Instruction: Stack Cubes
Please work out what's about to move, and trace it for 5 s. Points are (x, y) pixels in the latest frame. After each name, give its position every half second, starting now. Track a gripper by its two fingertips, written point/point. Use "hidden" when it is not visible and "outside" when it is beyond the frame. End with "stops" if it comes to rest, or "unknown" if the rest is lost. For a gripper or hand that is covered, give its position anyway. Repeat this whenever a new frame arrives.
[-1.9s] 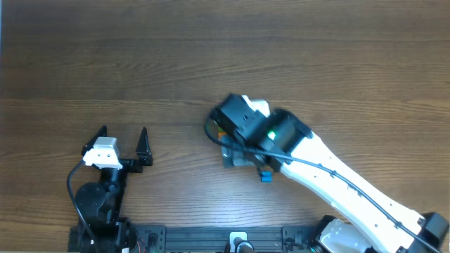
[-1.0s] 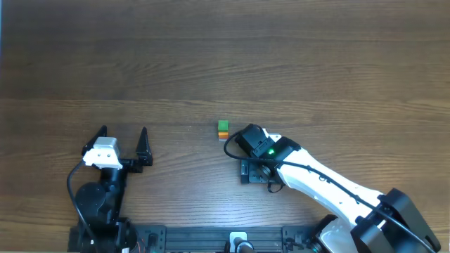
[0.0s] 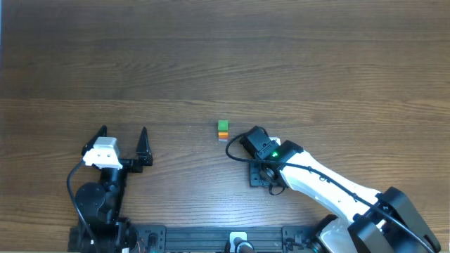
robot's right gripper: (256, 177)/(272, 177) (259, 177)/(269, 177) (263, 178)/(268, 178) (239, 147)/(244, 146) (220, 129)/(225, 128) (220, 122)/(225, 122) stops

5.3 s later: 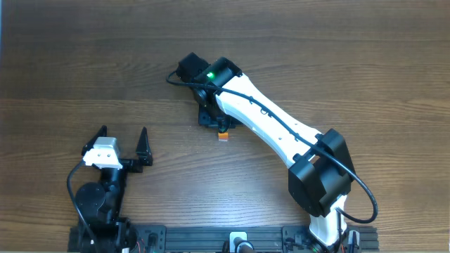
robot's right gripper: (221, 123)/(226, 123) (207, 125)/(240, 124) (201, 117)/(235, 113) (265, 86)/(311, 84) (310, 119)/(350, 124) (310, 136)/(350, 135) (308, 132)/(345, 132) (301, 131)/(338, 127) stops

